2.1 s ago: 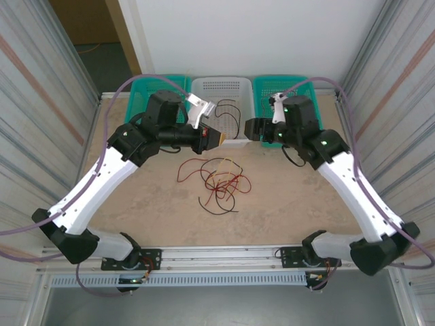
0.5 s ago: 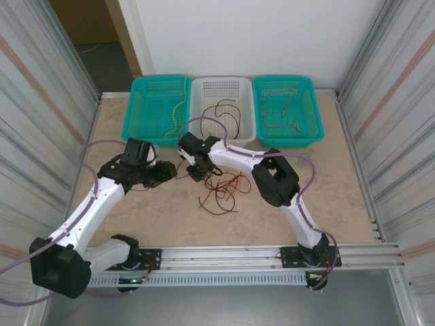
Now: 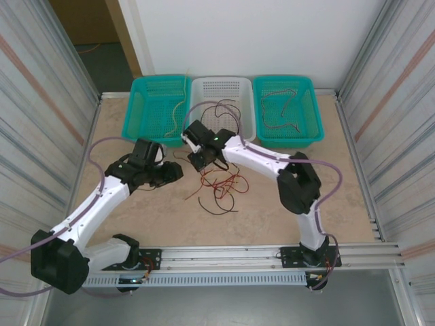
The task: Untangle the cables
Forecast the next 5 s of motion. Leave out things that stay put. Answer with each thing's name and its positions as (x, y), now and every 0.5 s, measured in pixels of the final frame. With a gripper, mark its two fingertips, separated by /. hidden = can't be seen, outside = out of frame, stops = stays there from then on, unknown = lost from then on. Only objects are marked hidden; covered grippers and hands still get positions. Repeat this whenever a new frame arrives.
red cable: (192, 171) (197, 132) (247, 99) (274, 104) (281, 118) stops
yellow cable: (224, 174) (222, 177) (215, 177) (212, 177) (212, 177) (212, 177) (211, 176) (208, 170) (206, 153) (205, 151) (209, 146)
red cable: (228, 183) (221, 182) (220, 182) (220, 183) (220, 183) (220, 183) (219, 182) (219, 176) (219, 171) (220, 173) (213, 171)
red cable: (221, 187) (215, 186) (213, 187) (213, 187) (213, 187) (213, 187) (213, 187) (215, 184) (222, 180) (224, 181) (215, 176)
black cable: (219, 173) (209, 173) (207, 173) (206, 173) (206, 173) (206, 173) (206, 172) (205, 171) stops
black cable: (220, 202) (211, 205) (211, 205) (211, 205) (211, 205) (211, 205) (211, 205) (212, 205) (214, 202) (217, 198) (218, 195)
robot's left gripper: (174, 177)/(182, 174) (194, 167)/(206, 165) (206, 174)/(218, 173) (196, 172)/(209, 172) (184, 171)/(198, 170) (189, 174)/(198, 174) (193, 173)/(199, 173) (201, 164)/(201, 164) (201, 149)/(201, 150) (201, 154)/(201, 154) (200, 146)/(200, 146)
robot's right gripper: (198, 160)/(198, 159) (205, 128)/(205, 128) (245, 94)/(246, 94) (291, 82)/(295, 84) (279, 106)/(294, 112) (233, 159)/(246, 160) (226, 157)/(240, 158) (226, 158)/(239, 158) (214, 157)/(231, 155) (211, 152)/(224, 150) (224, 163)/(231, 163)

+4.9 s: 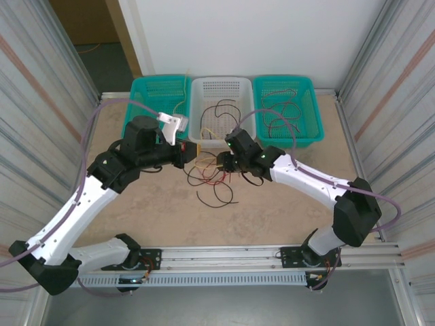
yellow cable: (208, 149) (212, 137) (211, 128) (193, 127) (174, 127) (156, 126) stops
red cable: (216, 176) (211, 179) (211, 179) (211, 179) (211, 179) (211, 179) (211, 179) (211, 179) (211, 181) (211, 184) (212, 188)
robot's left gripper: (200, 148)/(200, 148) (195, 140)/(196, 140) (190, 133)/(190, 133) (154, 104)/(154, 104) (141, 106)/(153, 96) (154, 115)/(171, 110) (177, 155)/(191, 155) (177, 171)/(190, 169) (178, 176)/(190, 173) (182, 180)/(194, 177) (181, 182)/(194, 179)
robot's right gripper: (220, 161)/(229, 161) (229, 168)/(235, 169) (227, 161)/(241, 163) (225, 162)/(240, 163) (224, 165)/(239, 166) (222, 161)/(237, 162) (224, 167)/(239, 169) (212, 174)/(226, 174) (206, 177)/(213, 176) (206, 185)/(215, 184) (229, 167)/(240, 168)

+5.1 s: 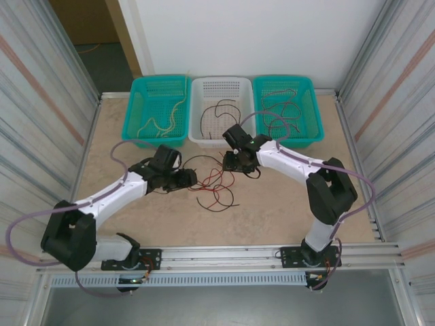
red cable: (214, 177) (214, 177) (217, 171) (212, 162) (209, 153) (212, 151) (214, 151) (215, 145) (217, 144) stops
red cable: (212, 188) (212, 188) (216, 183) (216, 177) (215, 170) (219, 171) stops
black cable: (219, 199) (219, 199) (218, 194) (212, 186) (206, 180) (206, 174) (208, 175) (211, 179) (211, 179) (210, 179) (206, 181)
robot's left gripper: (183, 184)/(195, 181) (189, 189)/(194, 188) (204, 173)/(205, 173) (205, 151)/(206, 152) (198, 138)/(198, 138) (205, 139)/(205, 139) (206, 139)/(206, 139) (193, 145)/(202, 145) (198, 160)/(208, 159) (205, 160)/(208, 159) (213, 166)/(214, 165)
robot's right gripper: (228, 167)/(238, 168) (221, 166)/(232, 167) (218, 151)/(228, 153) (215, 152)/(227, 153) (209, 154)/(224, 153) (206, 146)/(220, 143) (210, 147)/(212, 146) (215, 140)/(216, 140) (218, 138)/(218, 138) (218, 136)/(219, 136) (216, 133)/(216, 133)

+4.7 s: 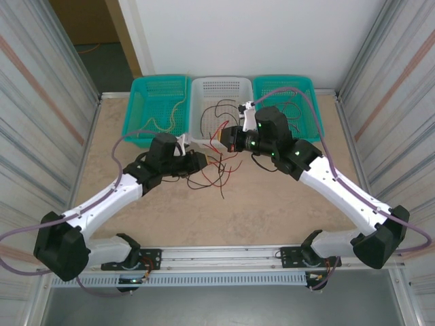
red cable: (220, 143) (217, 141) (246, 126) (274, 110) (278, 119) stops
red cable: (220, 173) (220, 173) (220, 173) (220, 173) (220, 173) (220, 173) (220, 173) (220, 173) (216, 175) (211, 178) (207, 180)
black cable: (205, 173) (205, 177) (205, 177) (205, 177) (205, 177) (205, 177) (205, 177) (206, 175) (207, 167) (207, 157) (207, 148)
black cable: (209, 179) (203, 183) (203, 183) (203, 183) (203, 183) (203, 183) (203, 183) (203, 182) (200, 181) (198, 180) (196, 179)
robot's left gripper: (207, 163)/(209, 162) (214, 165)/(215, 165) (201, 172)/(208, 169) (191, 176)/(200, 174) (183, 180)/(195, 178) (175, 177)/(187, 176) (184, 178)/(192, 177) (188, 179)/(189, 179) (194, 171)/(195, 171) (198, 153)/(199, 153) (193, 143)/(193, 143)
robot's right gripper: (219, 134)/(220, 134) (214, 132)/(215, 132) (255, 111)/(255, 111) (286, 99)/(286, 100) (287, 98)/(295, 105) (262, 126)/(272, 130) (240, 150)/(250, 151) (242, 147)/(252, 148) (240, 144)/(250, 146) (231, 147)/(247, 147) (229, 147)/(243, 146)

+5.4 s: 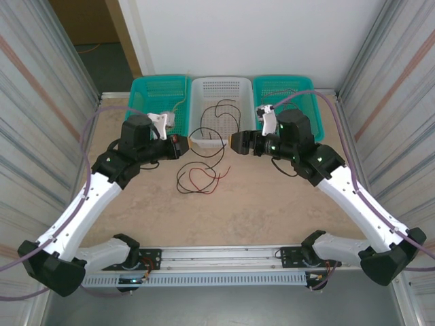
black cable: (207, 146) (205, 142) (202, 136) (194, 126) (182, 112) (192, 101) (223, 119) (225, 123) stops
robot's left gripper: (191, 143)/(191, 143) (191, 141)/(191, 141) (179, 130)/(179, 130) (178, 123)/(179, 123) (166, 112)/(167, 112) (176, 96)/(176, 96) (202, 94)/(213, 89) (207, 108)/(226, 113) (172, 168)/(186, 170) (171, 174)/(185, 175) (175, 171)/(190, 172)
robot's right gripper: (230, 138)/(245, 136) (221, 144)/(232, 141) (215, 147)/(215, 147) (198, 159)/(198, 159) (193, 161)/(200, 160) (230, 154)/(243, 155) (238, 157)/(251, 158) (234, 162)/(248, 163) (225, 172)/(238, 174) (223, 169)/(233, 171) (227, 168)/(227, 168)

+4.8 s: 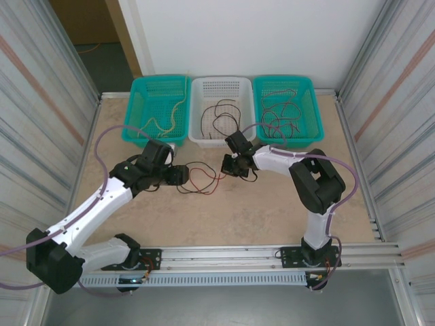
red cable: (207, 180) (215, 167) (215, 156) (215, 145) (222, 148) (230, 154) (239, 160) (227, 146) (213, 130) (212, 127) (211, 124)
robot's left gripper: (172, 174)/(186, 174) (188, 161)/(204, 166) (197, 152)/(213, 156) (200, 145)/(210, 147) (205, 147)/(206, 148) (224, 170)/(225, 170) (241, 179)/(242, 180) (213, 152)/(214, 152) (207, 147)/(208, 147) (207, 142)/(208, 142) (205, 139)/(206, 139)
robot's right gripper: (226, 171)/(226, 171) (231, 150)/(231, 150) (242, 130)/(243, 130) (239, 124)/(240, 124) (240, 113)/(240, 113) (239, 100)/(239, 100) (232, 102)/(233, 102) (235, 106)/(253, 112) (230, 134)/(241, 136) (228, 139)/(238, 140) (234, 138)/(235, 138)

